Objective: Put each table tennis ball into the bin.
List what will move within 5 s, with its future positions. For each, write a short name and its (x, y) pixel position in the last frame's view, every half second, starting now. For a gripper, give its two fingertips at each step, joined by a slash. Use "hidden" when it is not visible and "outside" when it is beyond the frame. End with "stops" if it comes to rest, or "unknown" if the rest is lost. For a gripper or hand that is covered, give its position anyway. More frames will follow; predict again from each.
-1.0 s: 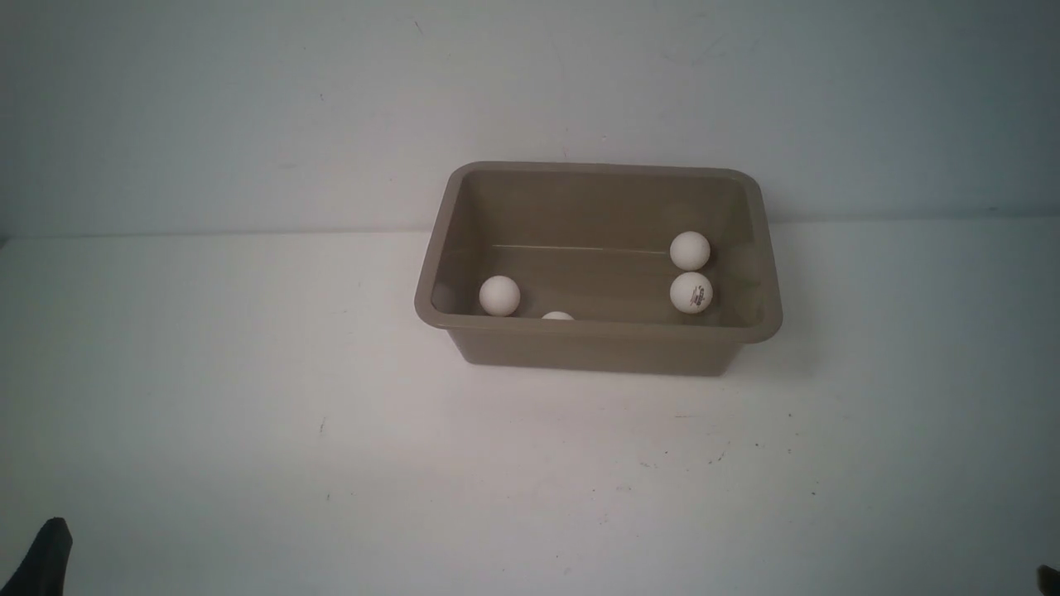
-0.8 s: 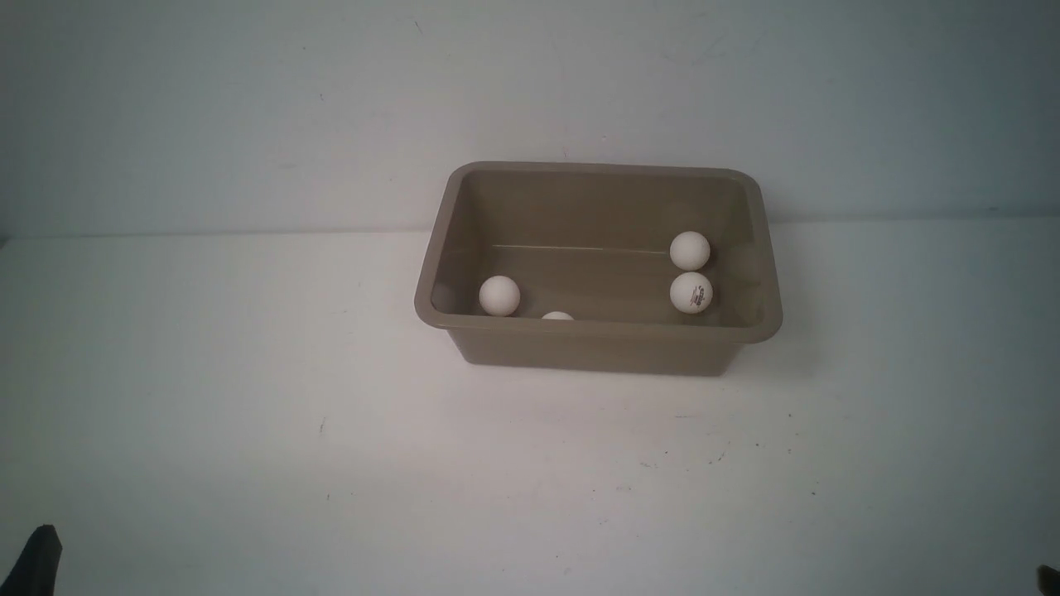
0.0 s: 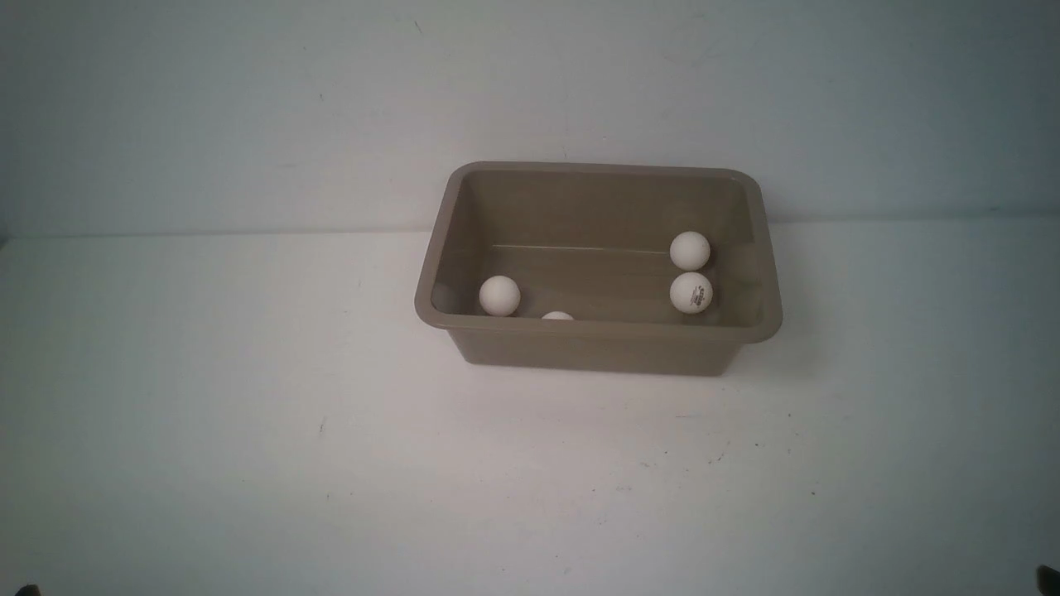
robot's right gripper: outside/(1044, 590) outside/(1044, 590) outside/(1044, 590) outside/(1044, 590) outside/(1044, 590) outside outside outside outside outside outside

